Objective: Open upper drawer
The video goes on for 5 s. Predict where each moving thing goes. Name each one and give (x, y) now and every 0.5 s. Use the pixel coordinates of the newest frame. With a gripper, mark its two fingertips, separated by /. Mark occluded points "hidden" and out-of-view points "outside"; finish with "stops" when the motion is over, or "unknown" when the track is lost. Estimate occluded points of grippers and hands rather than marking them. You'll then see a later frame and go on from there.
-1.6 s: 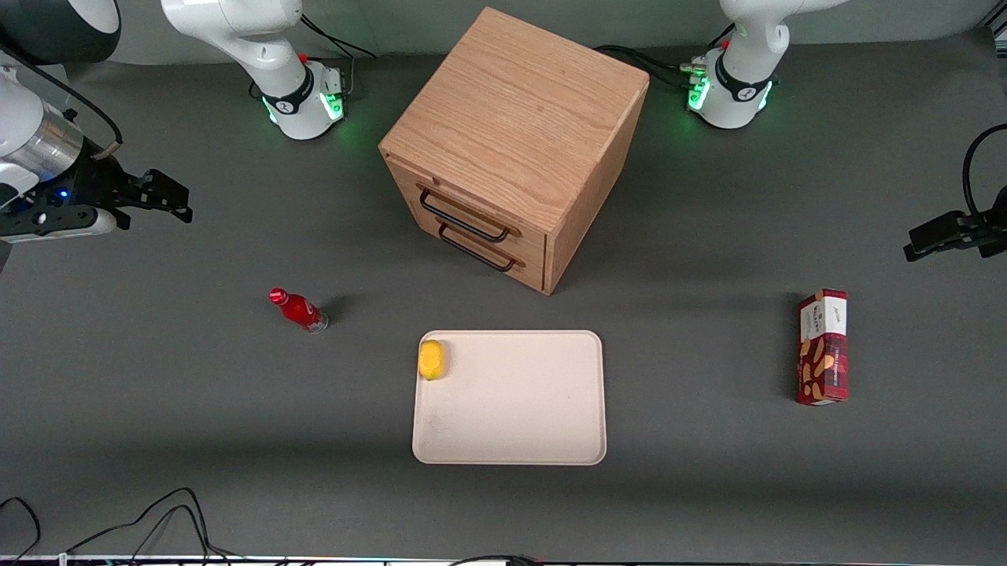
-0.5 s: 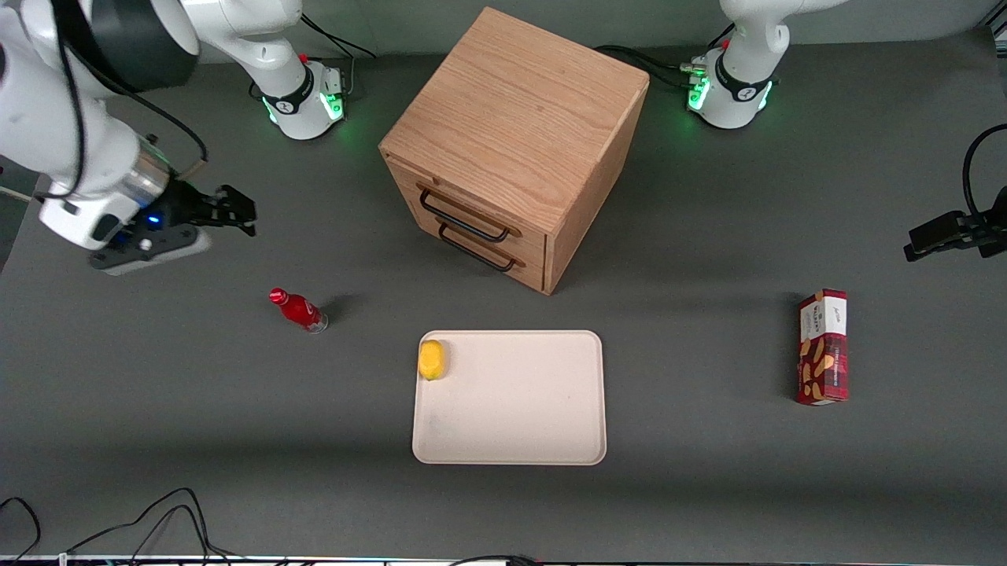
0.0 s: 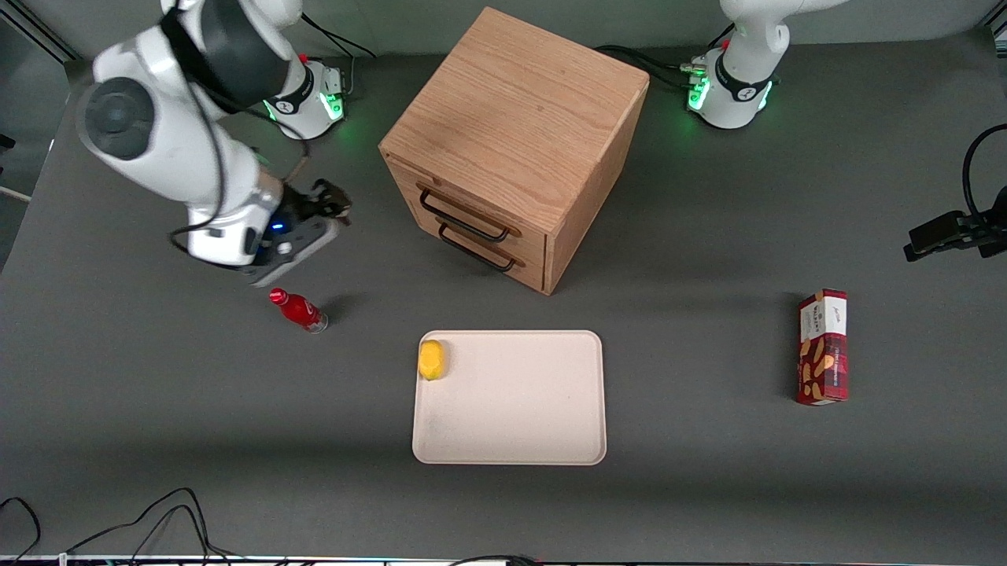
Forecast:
wooden upper drawer with black handle: (508, 152) (508, 152) (508, 152) (508, 152) (508, 152) (508, 152) (508, 152) (505, 157) (500, 165) (492, 178) (482, 193)
gripper: (302, 255)/(347, 222) (385, 244)/(417, 201) (433, 256)/(457, 210) (440, 260)/(462, 213) (444, 264)/(465, 217) (446, 264)/(465, 218) (446, 268)/(465, 222) (441, 276)/(460, 231) (434, 284)/(454, 239) (425, 297)/(445, 252) (411, 315)/(432, 269)

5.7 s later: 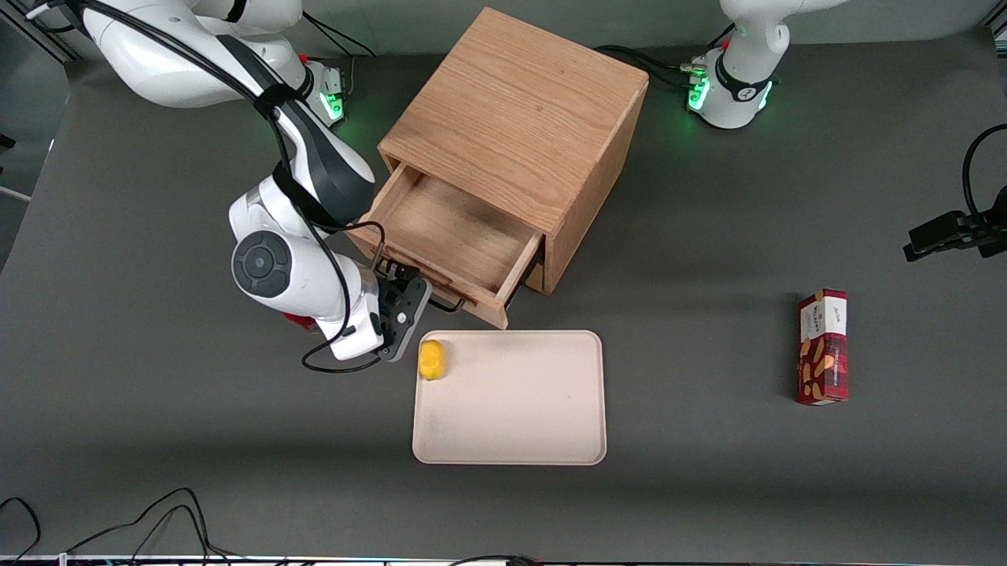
wooden upper drawer with black handle: (470, 211) (459, 225) (448, 240) (441, 253) (441, 255) (439, 257) (437, 261) (429, 268) (419, 278) (407, 290) (401, 296)
wooden cabinet: (514, 152) (514, 152) (514, 152) (514, 152) (514, 152) (514, 152) (514, 152) (514, 152) (510, 159) (502, 169) (499, 174)
gripper: (396, 337)/(418, 291) (383, 355)/(407, 310) (369, 368)/(394, 323) (356, 384)/(382, 338) (356, 389)/(382, 343) (365, 396)/(390, 349) (359, 403)/(386, 357) (351, 407)/(378, 362) (337, 415)/(366, 369) (309, 431)/(343, 386) (306, 434)/(343, 388)

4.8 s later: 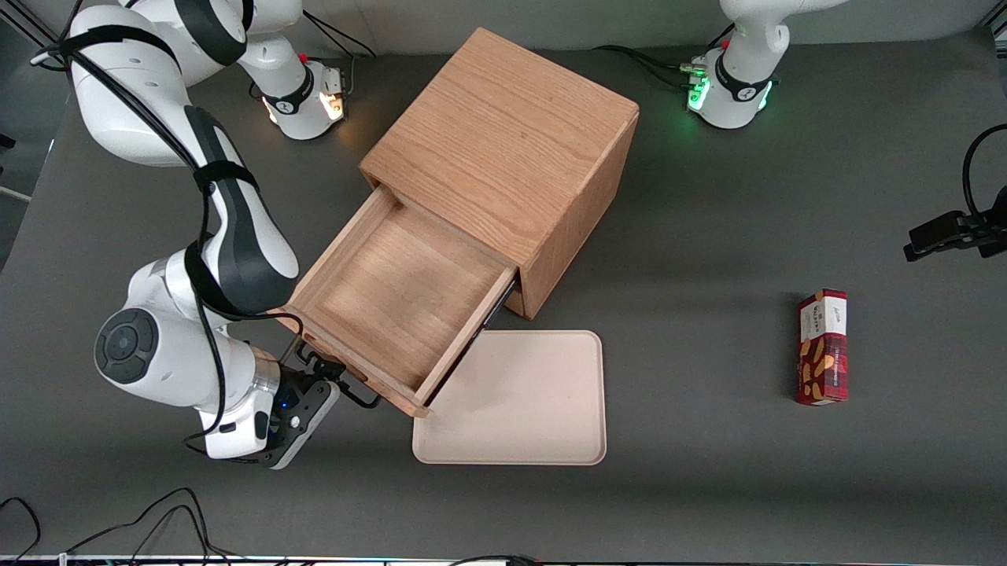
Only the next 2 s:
gripper: (309, 434)/(344, 388) (290, 420)/(330, 373) (255, 347)/(300, 301) (163, 279)/(216, 247) (138, 216)/(194, 198)

